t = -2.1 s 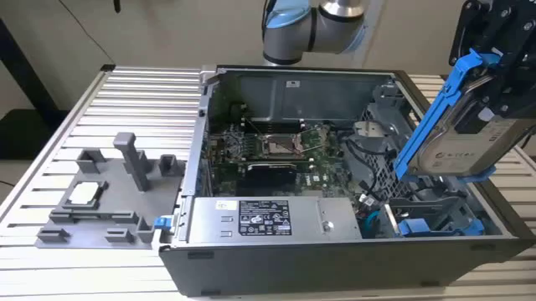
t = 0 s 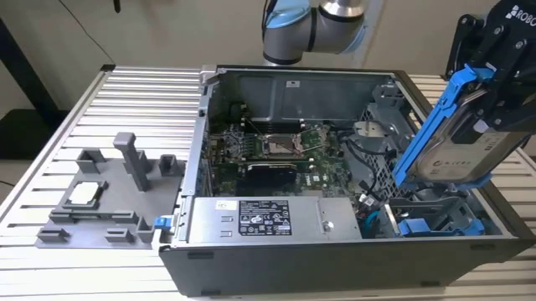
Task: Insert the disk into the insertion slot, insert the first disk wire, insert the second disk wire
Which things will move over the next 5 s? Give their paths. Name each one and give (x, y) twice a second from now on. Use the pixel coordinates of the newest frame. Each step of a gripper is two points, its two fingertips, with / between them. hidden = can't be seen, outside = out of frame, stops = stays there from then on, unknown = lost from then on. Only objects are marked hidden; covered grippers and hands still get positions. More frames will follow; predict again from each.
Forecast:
hard disk in blue caddy: (471, 132) (469, 137) (467, 142) (466, 147) (466, 152) (466, 157) (465, 163) (462, 168) (459, 172) (457, 175) (456, 176)
gripper: (449, 125)/(461, 140) (449, 131)/(461, 146) (447, 136)/(459, 151) (447, 140)/(459, 155) (447, 145)/(459, 160) (449, 150)/(460, 165) (449, 155)/(460, 170) (447, 159)/(459, 175) (445, 163)/(456, 179) (443, 166)/(453, 182) (442, 167)/(453, 182)

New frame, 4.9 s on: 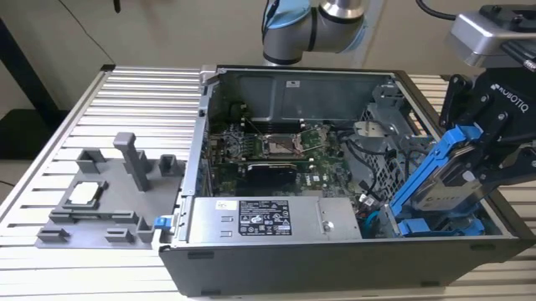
hard disk in blue caddy: (456, 176) (454, 179) (451, 184) (448, 189) (445, 193) (443, 197) (440, 201) (426, 221) (421, 229) stops
gripper: (442, 167)/(453, 182) (440, 169)/(450, 185) (436, 173)/(446, 188) (433, 177)/(442, 192) (429, 181)/(439, 196) (427, 184)/(436, 199) (427, 185)/(436, 200) (426, 182)/(437, 202) (424, 178)/(441, 206) (424, 177)/(441, 205) (427, 173)/(445, 202)

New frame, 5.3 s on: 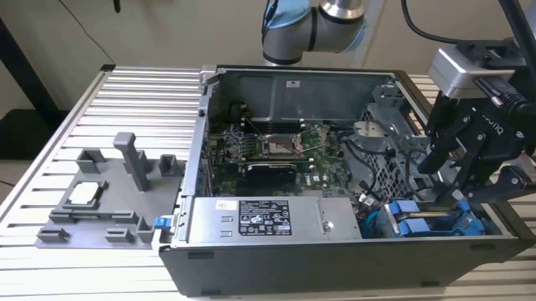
gripper: (428, 171)/(446, 200) (426, 165)/(443, 194) (426, 157)/(441, 185) (431, 151)/(446, 179) (434, 146)/(449, 175) (442, 147)/(457, 175) (447, 147)/(462, 175) (451, 147)/(466, 176) (456, 148)/(472, 176) stops

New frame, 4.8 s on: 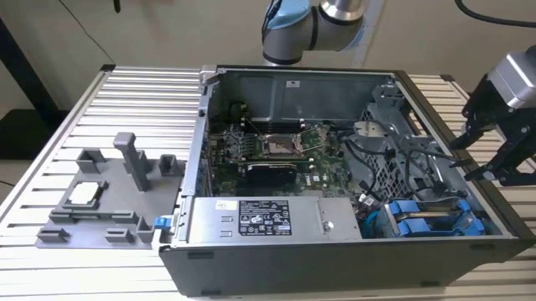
gripper: (457, 146)/(472, 175) (455, 147)/(471, 175) (455, 147)/(471, 175) (457, 152)/(468, 170) (460, 158)/(464, 164) (460, 158)/(464, 164) (460, 158)/(464, 164) (461, 161)/(465, 167) (459, 167)/(463, 173) (452, 171)/(456, 177) (453, 173)/(456, 179)

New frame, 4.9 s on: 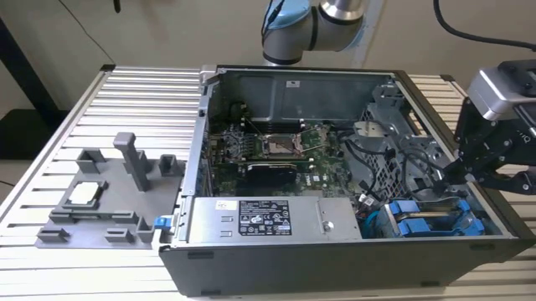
gripper: (453, 172)/(456, 178) (453, 173)/(456, 179) (452, 174)/(456, 180) (451, 176)/(454, 182) (451, 180)/(455, 186) (451, 184)/(454, 190) (450, 188)/(454, 194) (450, 188)/(454, 194) stops

